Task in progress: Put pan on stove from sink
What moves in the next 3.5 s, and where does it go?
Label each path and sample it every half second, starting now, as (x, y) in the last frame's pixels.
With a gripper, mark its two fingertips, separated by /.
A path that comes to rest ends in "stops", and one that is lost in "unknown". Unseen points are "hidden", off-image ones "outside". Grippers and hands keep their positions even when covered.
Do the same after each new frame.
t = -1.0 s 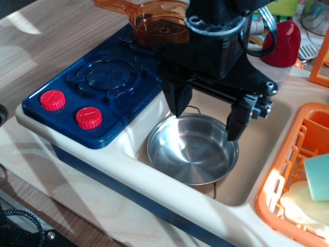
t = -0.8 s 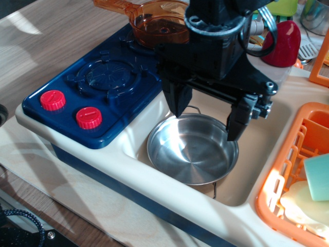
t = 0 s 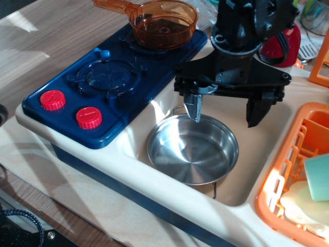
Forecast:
silver metal pan: (193, 150) (193, 150) (193, 150) (195, 141) (187, 120) (175, 85) (123, 63) (103, 64)
black robot gripper: (197, 122)/(250, 127) (203, 139)/(252, 140) (210, 160)/(254, 158) (227, 152)/(244, 151) (226, 128)/(238, 130) (217, 99)/(229, 101) (163, 77)/(173, 80) (141, 78)/(150, 82)

